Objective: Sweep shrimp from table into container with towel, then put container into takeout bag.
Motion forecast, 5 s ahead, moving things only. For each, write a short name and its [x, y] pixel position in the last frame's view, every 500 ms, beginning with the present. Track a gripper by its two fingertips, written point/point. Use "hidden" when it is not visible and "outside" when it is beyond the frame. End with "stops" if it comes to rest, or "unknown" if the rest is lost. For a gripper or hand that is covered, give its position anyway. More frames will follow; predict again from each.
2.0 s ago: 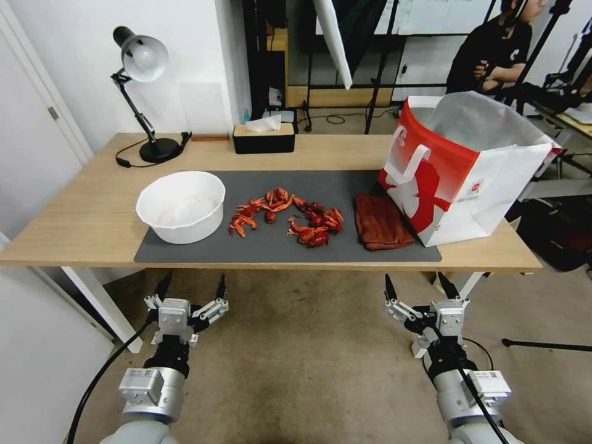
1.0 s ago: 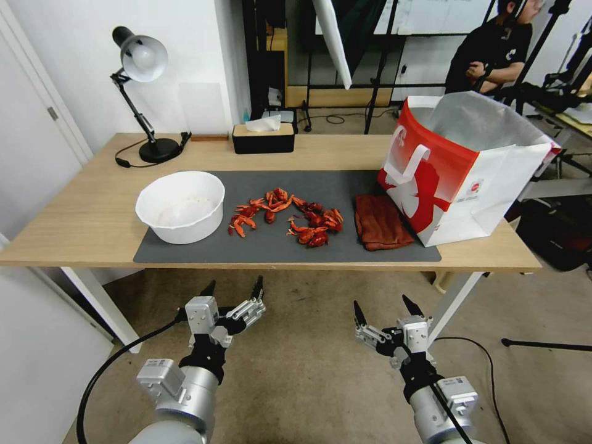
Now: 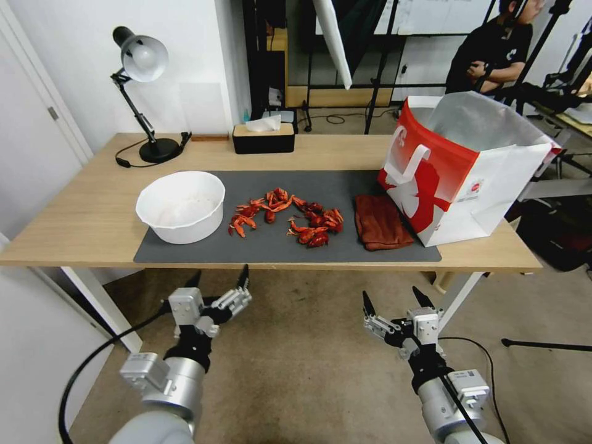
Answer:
white plastic bowl: [181, 207] [181, 207] [181, 207] [181, 207] [181, 207] [181, 207] [181, 207] [181, 207] [174, 201] [169, 197] [191, 202]
robot's left gripper: [199, 272]/[244, 267] [181, 236]/[224, 233] [158, 201]/[200, 210] [180, 178]/[205, 211] [167, 205]/[176, 245] [166, 208]/[169, 248] [183, 209]/[178, 248] [179, 217]/[171, 244] [172, 229]/[170, 235] [169, 238]/[168, 238] [173, 236]/[173, 236]
robot's right gripper: [414, 288]/[365, 293] [414, 289]/[366, 294] [412, 293]/[364, 297] [413, 296]/[365, 300] [403, 298]/[357, 303] [402, 299]/[356, 304] [403, 301]/[358, 306] stops

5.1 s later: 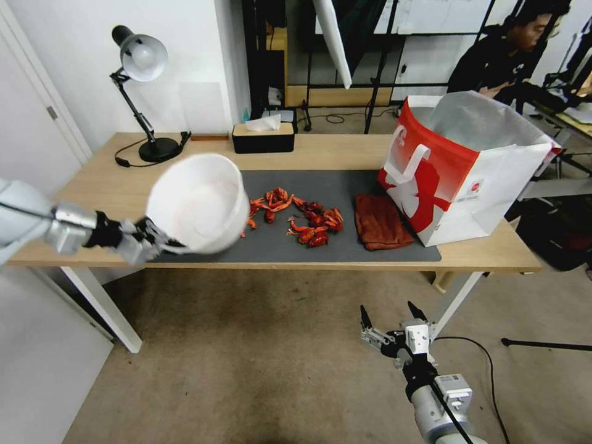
white plastic bowl: [197, 203] [235, 277] [242, 321] [237, 340] [248, 323] [260, 306] [264, 301] [263, 304] [260, 308] stops
robot's left gripper: [184, 245]/[183, 245] [210, 326]/[209, 326] [202, 359]/[202, 360] [203, 373]/[203, 373] [221, 353]/[221, 353] [241, 330]/[240, 330] [240, 328]/[240, 329] [239, 333]/[239, 333] [235, 339]/[235, 339] stops
robot's right gripper: [408, 302]/[362, 307] [415, 301]/[369, 305] [420, 300]/[373, 303] [424, 292]/[376, 296] [427, 290]/[378, 295] [429, 264]/[379, 267] [415, 231]/[372, 233] [408, 210]/[368, 212] [402, 219]/[364, 217] [403, 222]/[365, 219] [403, 225]/[366, 222]

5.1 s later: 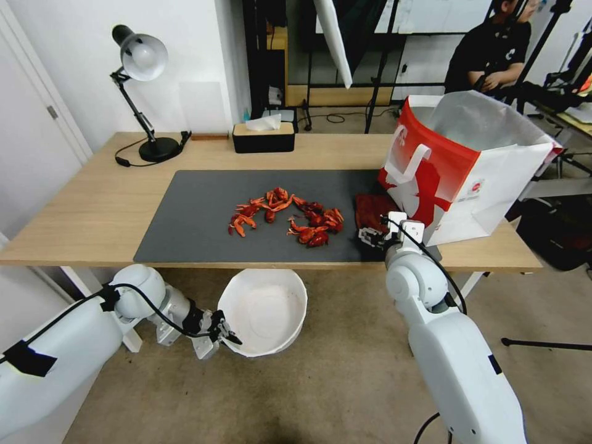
white plastic bowl: [263, 311] [263, 312] [261, 311] [263, 309] [269, 307] [273, 304] [276, 302] [280, 299] [284, 297] [285, 294] [285, 292]
reddish-brown towel: [382, 222] [379, 219] [375, 213] [359, 184] [346, 173] [344, 180] [343, 187] [336, 194] [329, 201] [321, 209] [313, 216]
red shrimp: [309, 233] [309, 233] [309, 233] [309, 233] [309, 233] [309, 233] [309, 233] [309, 234] [309, 235] [305, 240] [300, 247]
red shrimp: [330, 220] [330, 220] [330, 220] [330, 220] [330, 220] [330, 220] [330, 220] [329, 222] [329, 223] [323, 230] [314, 239]
red shrimp: [309, 208] [309, 208] [309, 208] [309, 208] [309, 208] [309, 208] [309, 208] [308, 209] [307, 210] [300, 217] [291, 226]
robot's left gripper: [238, 342]/[238, 342] [239, 343]/[239, 343] [238, 344]/[238, 344] [240, 340]/[240, 340] [245, 338]/[245, 338] [243, 328]/[243, 328] [245, 325]/[245, 325] [257, 327]/[256, 327] [257, 325]/[257, 325] [257, 320]/[257, 320] [258, 318]/[258, 318]
robot's right gripper: [401, 226]/[366, 223] [387, 231]/[374, 229] [382, 227]/[378, 226] [365, 179]/[362, 179] [356, 174]/[354, 176] [355, 186]/[352, 188] [354, 191]/[351, 193] [354, 199]/[351, 201] [346, 212]/[344, 214] [335, 221]/[333, 223] [326, 229]/[324, 231]

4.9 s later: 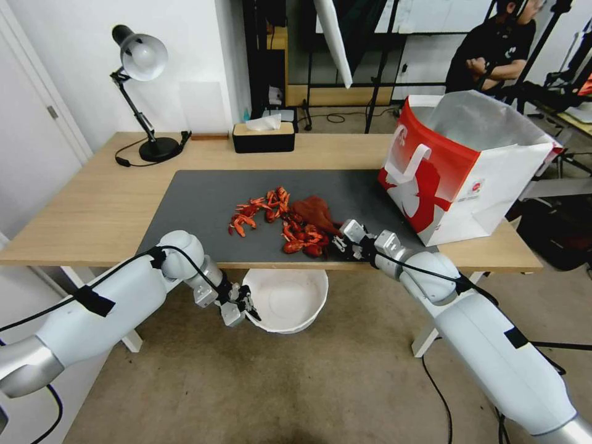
white plastic bowl: [285, 292] [284, 291] [283, 290] [284, 291] [283, 292] [280, 293] [279, 292] [278, 292] [273, 291] stops
reddish-brown towel: [314, 215] [310, 220] [306, 225] [303, 228] [301, 231] [298, 235] [295, 240] [291, 245] [289, 252] [286, 258] [284, 265]
red shrimp: [301, 246] [295, 252] [290, 258] [281, 298] [271, 316] [269, 316] [268, 315] [266, 314] stops
red shrimp: [315, 238] [310, 243] [305, 248] [301, 252] [298, 255] [293, 269] [280, 319] [278, 319] stops
red shrimp: [292, 225] [287, 230] [282, 235] [279, 238] [275, 240] [270, 242] [265, 243] [261, 246] [258, 249] [257, 265] [260, 291]
robot's right gripper: [327, 227]/[325, 229] [322, 234]/[320, 236] [318, 241]/[316, 243] [317, 245]/[314, 248] [314, 248]/[311, 251] [311, 250]/[309, 253] [307, 255]/[304, 258] [303, 261]/[301, 264] [301, 268]/[298, 271] [298, 277]/[296, 280] [301, 283]/[298, 286]

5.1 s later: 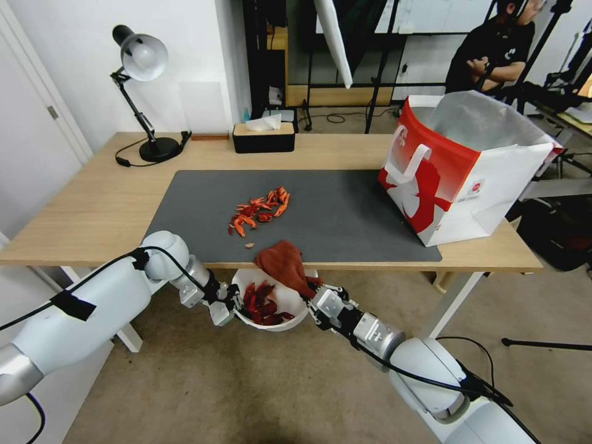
white plastic bowl: [273, 290] [272, 290] [267, 290] [259, 291] [253, 292] [250, 291] [251, 291] [252, 291] [251, 290] stops
reddish-brown towel: [284, 266] [283, 264] [289, 207] [301, 169] [290, 173] [272, 185] [264, 196] [260, 206] [258, 214] [257, 221] [255, 224]
red shrimp: [263, 314] [261, 314] [256, 314] [249, 315] [244, 316] [240, 314] [241, 315] [242, 315] [242, 313] stops
red shrimp: [275, 317] [274, 317] [268, 317] [261, 318] [256, 319] [252, 317] [253, 318] [254, 317] [253, 316] stops
red shrimp: [260, 296] [259, 296] [253, 295] [245, 296] [240, 297] [237, 295] [238, 296] [239, 296] [238, 295] stops
red shrimp: [276, 203] [276, 203] [276, 203] [276, 203] [276, 203] [270, 207] [265, 217] [262, 227] [260, 236] [259, 242] [257, 245]
red shrimp: [245, 217] [245, 217] [245, 217] [245, 217] [245, 217] [244, 218] [240, 226] [236, 236] [232, 246] [228, 252] [227, 253]
robot's left gripper: [249, 317]/[249, 317] [247, 318]/[247, 318] [241, 317]/[241, 318] [235, 321]/[235, 321] [230, 321]/[230, 321] [226, 319]/[226, 320] [228, 321]/[228, 321] [228, 319]/[228, 320] [228, 319]/[228, 319] [227, 318]/[227, 318] [224, 316]/[224, 316]
robot's right gripper: [301, 286]/[298, 289] [297, 273]/[295, 277] [306, 196]/[303, 198] [310, 172]/[307, 174] [300, 174]/[298, 175] [282, 194]/[281, 196] [274, 209]/[272, 211] [274, 217]/[273, 219] [273, 221]/[272, 223] [272, 233]/[270, 236] [271, 236]/[269, 239]

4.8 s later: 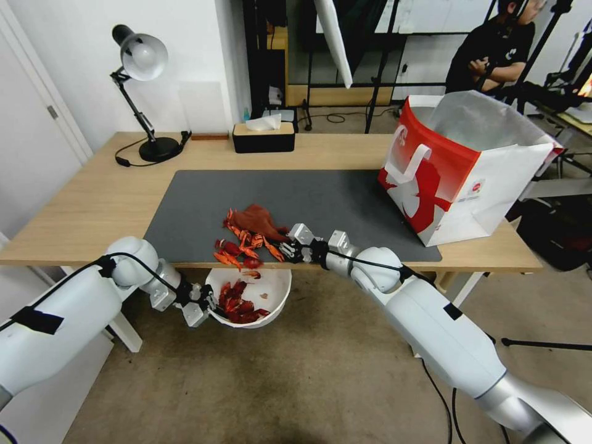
white plastic bowl: [248, 289] [246, 288] [244, 288] [244, 288] [244, 288] [242, 288] [240, 289] [239, 289] [237, 289] stops
reddish-brown towel: [256, 222] [253, 228] [249, 232] [244, 237] [241, 243] [238, 249] [237, 254] [235, 260] [232, 265] [228, 272] [220, 236]
red shrimp: [239, 313] [237, 312] [235, 312] [235, 312] [235, 312] [233, 312] [232, 313] [231, 313] [229, 313] stops
red shrimp: [250, 315] [247, 314] [245, 314] [245, 314] [245, 314] [243, 315] [242, 315] [241, 316] [239, 316] stops
red shrimp: [235, 293] [233, 293] [231, 295] [231, 295] [231, 295] [230, 296] [228, 297] [227, 297] [225, 298] stops
red shrimp: [258, 243] [255, 249] [253, 254] [244, 270] [244, 291] [244, 294] [244, 294] [243, 294] [241, 295] stops
red shrimp: [228, 252] [227, 254] [228, 280] [228, 295] [227, 297] [226, 297] [224, 298] [223, 298] [222, 299] stops
robot's left gripper: [226, 317]/[226, 317] [222, 316]/[222, 316] [221, 315]/[221, 315] [221, 315]/[221, 315] [221, 315]/[221, 316] [220, 317]/[220, 317] [218, 317]/[217, 317] [218, 317]/[218, 317] [217, 318]/[217, 318] stops
robot's right gripper: [272, 235]/[270, 237] [268, 240]/[266, 243] [265, 244]/[263, 247] [261, 246]/[259, 249] [258, 253]/[256, 256] [256, 261]/[254, 264] [255, 265]/[254, 268] [254, 271]/[252, 274] [253, 272]/[251, 275] [245, 280]/[243, 283] [237, 270]/[236, 273]

